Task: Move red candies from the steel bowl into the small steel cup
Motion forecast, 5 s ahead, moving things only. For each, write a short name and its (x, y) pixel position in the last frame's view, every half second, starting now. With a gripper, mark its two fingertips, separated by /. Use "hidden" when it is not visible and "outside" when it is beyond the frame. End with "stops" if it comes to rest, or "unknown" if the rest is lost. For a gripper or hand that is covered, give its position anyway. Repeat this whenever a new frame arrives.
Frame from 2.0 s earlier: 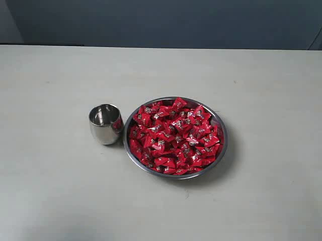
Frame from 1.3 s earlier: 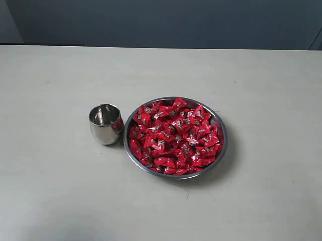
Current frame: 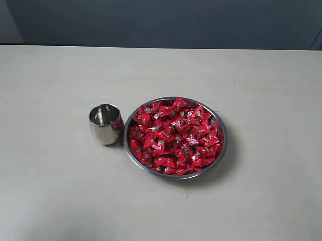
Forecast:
robot's right gripper: outside outside outside outside outside (235, 66)/(235, 66) (183, 114)/(183, 114) (187, 137)/(187, 137) (183, 141)/(197, 134) stops

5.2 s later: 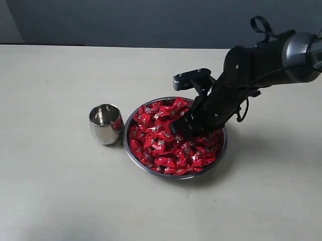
robot's right gripper: (183, 139)/(197, 134) (183, 147)/(197, 142) (190, 149)/(196, 146) (190, 138)/(196, 135) (187, 101)/(194, 98) (169, 87)/(176, 85) (132, 89)/(138, 87) (99, 105)/(105, 102) (94, 116)/(100, 113) (92, 116)/(102, 111) (90, 110)/(102, 104)

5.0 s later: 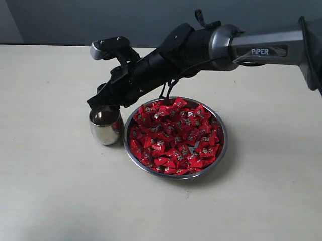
robot's right gripper: (90, 110)/(102, 104) (135, 68)/(135, 68) (189, 76)/(189, 76) (201, 102)/(201, 102) (186, 117)/(186, 117) (181, 119)/(181, 119) (174, 123)/(185, 118) (173, 123)/(184, 118) (170, 129)/(182, 124) (173, 133)/(184, 128) (174, 133)/(183, 129)

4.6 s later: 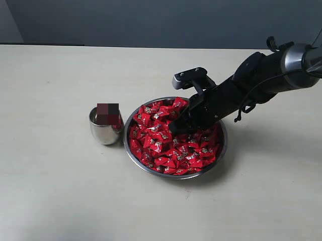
red wrapped candy: (175, 126) (175, 126) (178, 106) (175, 85) (136, 86) (105, 94) (100, 105) (101, 110) hidden (108, 122) (108, 122)
robot's right gripper: (173, 134)/(184, 129) (176, 133)/(182, 130) (178, 114)/(185, 110) (173, 91)/(181, 88) (142, 84)/(149, 81) (102, 99)/(109, 95) (98, 110)/(105, 106) (100, 113)/(107, 110) (97, 116)/(108, 110) (96, 114)/(108, 108) (112, 83)/(112, 83)

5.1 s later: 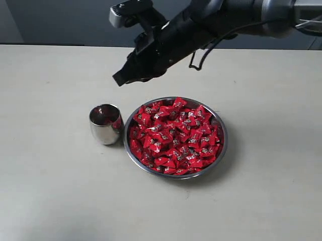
robot's right gripper: (120, 79)/(120, 79) (185, 100)/(185, 100) (186, 117)/(186, 117) (169, 126)/(169, 126) (160, 130)/(174, 124) (152, 133)/(167, 127) (163, 142)/(177, 135) (167, 143)/(178, 137) (167, 143)/(179, 137) (158, 132)/(173, 125) (159, 133)/(174, 125)

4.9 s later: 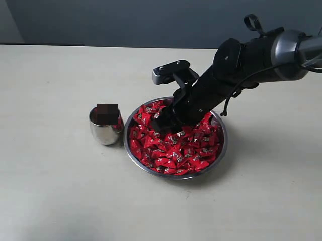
red wrapped candy: (160, 136) (160, 136) (160, 136) (160, 136) (160, 136) (161, 134) (161, 132) (163, 130) (166, 125) (169, 120) (146, 102)
robot's right gripper: (159, 133)/(174, 125) (159, 135)/(175, 127) (162, 143)/(177, 134) (162, 143)/(177, 135) (162, 141)/(177, 133) (164, 144)/(179, 135) (170, 144)/(176, 140) (169, 130)/(176, 125) (171, 127)/(178, 123) (180, 124)/(188, 120) (146, 107)/(153, 103)

